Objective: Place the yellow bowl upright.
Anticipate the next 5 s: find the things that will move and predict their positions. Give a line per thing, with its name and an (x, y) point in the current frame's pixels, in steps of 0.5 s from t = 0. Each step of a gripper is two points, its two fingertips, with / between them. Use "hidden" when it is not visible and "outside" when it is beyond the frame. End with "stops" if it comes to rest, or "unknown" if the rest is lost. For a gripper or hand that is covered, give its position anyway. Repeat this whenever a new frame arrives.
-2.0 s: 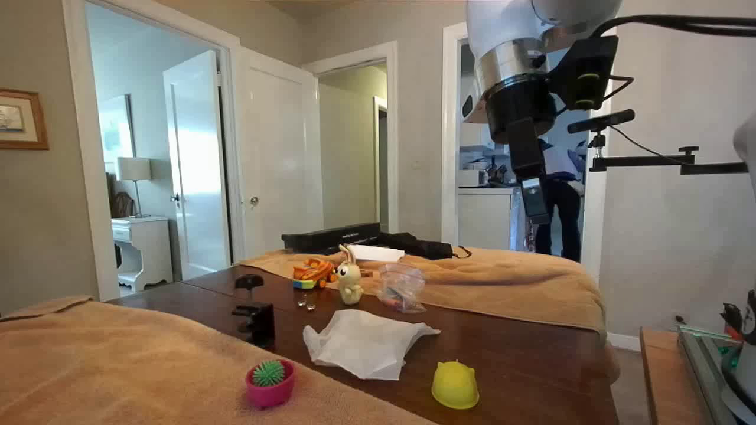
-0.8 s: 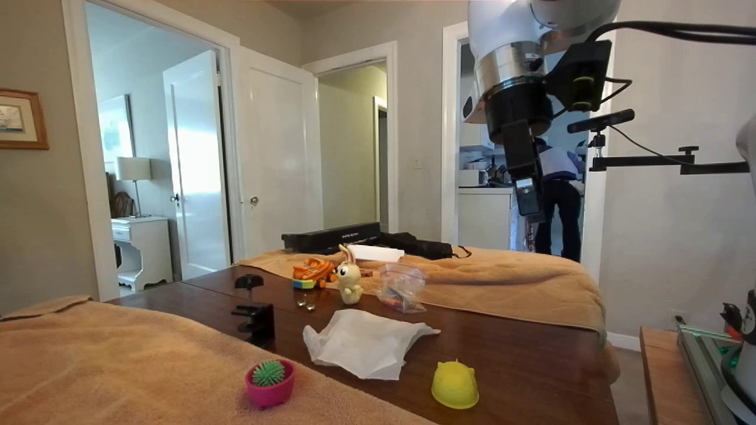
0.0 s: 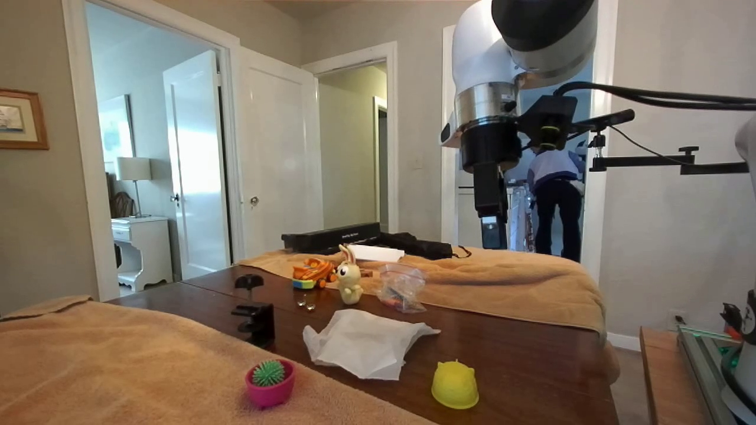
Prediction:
gripper: (500, 250)/(493, 249) (499, 248)/(492, 247) (498, 251)/(491, 251) (484, 271)/(479, 277) (482, 295)/(479, 309) (477, 301)/(473, 317) (471, 325)/(467, 347) (472, 329)/(469, 351) (473, 335)/(471, 359) (461, 345)/(458, 372) (451, 356)/(448, 386)

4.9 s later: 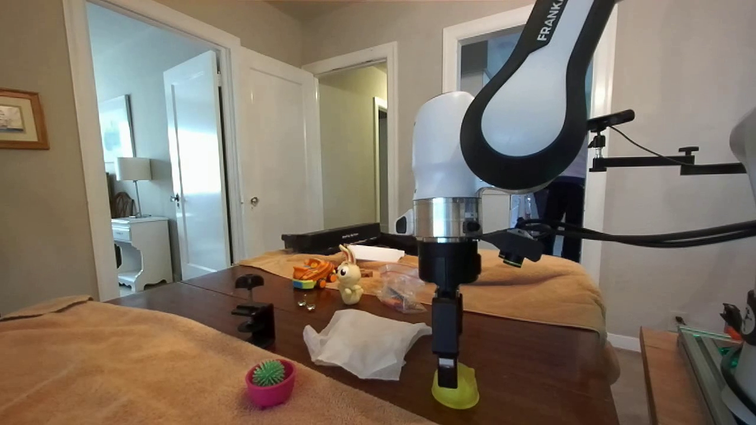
yellow bowl: (455, 385) (455, 385) (454, 392) (447, 376) (421, 313) (451, 287) (470, 270) (484, 259) (477, 296) (472, 323) (474, 334)
gripper: (452, 355)/(449, 384) (453, 365)/(450, 397) (452, 380)/(451, 401) (449, 366)/(449, 389) (420, 301)/(418, 323) (448, 273)/(450, 300) (466, 256)/(470, 284) (484, 233)/(492, 261) (478, 275)/(485, 304) (466, 308)/(471, 337) (469, 318)/(471, 347)

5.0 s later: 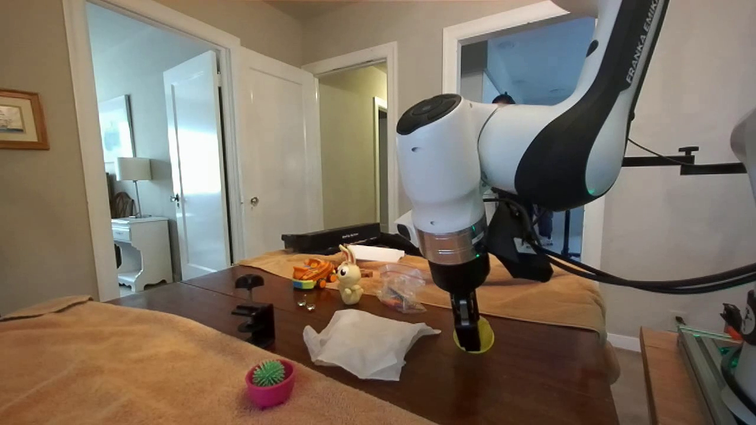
yellow bowl: (474, 334) (488, 301) (488, 276) (472, 286) (446, 314) (439, 337) (440, 333) (443, 315) (454, 303) (465, 282) (470, 272)
gripper: (469, 318)/(471, 347) (484, 295)/(494, 324) (481, 260)/(491, 288) (469, 261)/(476, 289) (439, 299)/(444, 328) (436, 326)/(441, 354) (434, 319)/(441, 349) (435, 299)/(447, 328) (446, 288)/(459, 316) (463, 279)/(478, 305) (472, 264)/(487, 290)

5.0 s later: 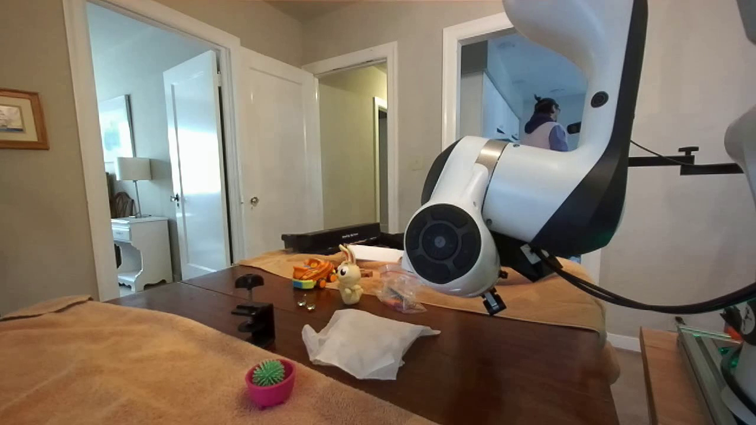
yellow bowl: (470, 272) (472, 273) (475, 256) (477, 241) (478, 252) (482, 278) (491, 300) (493, 316) (485, 323) (477, 329) (472, 332)
gripper: (472, 264)/(487, 290) (475, 265)/(491, 290) (476, 249)/(492, 273) (476, 217)/(495, 240) (479, 239)/(497, 262) (474, 262)/(490, 287) (481, 281)/(498, 307) (485, 304)/(500, 333) (486, 306)/(501, 334) (484, 298)/(507, 342) (483, 298)/(507, 344)

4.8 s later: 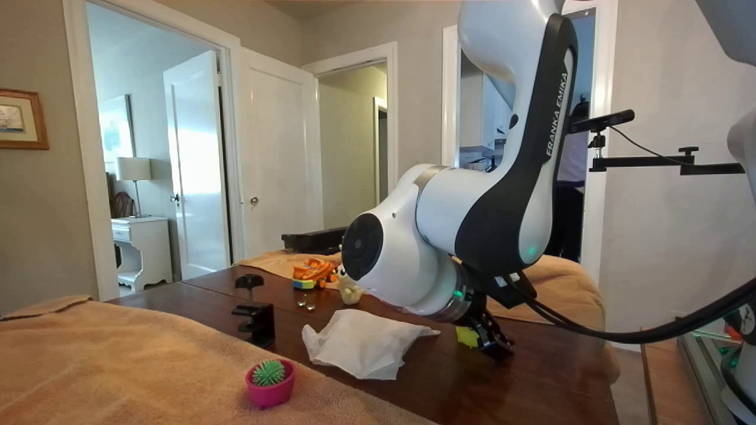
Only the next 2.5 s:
gripper: (484, 297)/(507, 342) (475, 304)/(500, 354) (455, 245)/(465, 288) (431, 227)/(420, 256) (417, 229)/(391, 240) (417, 242)/(385, 240)

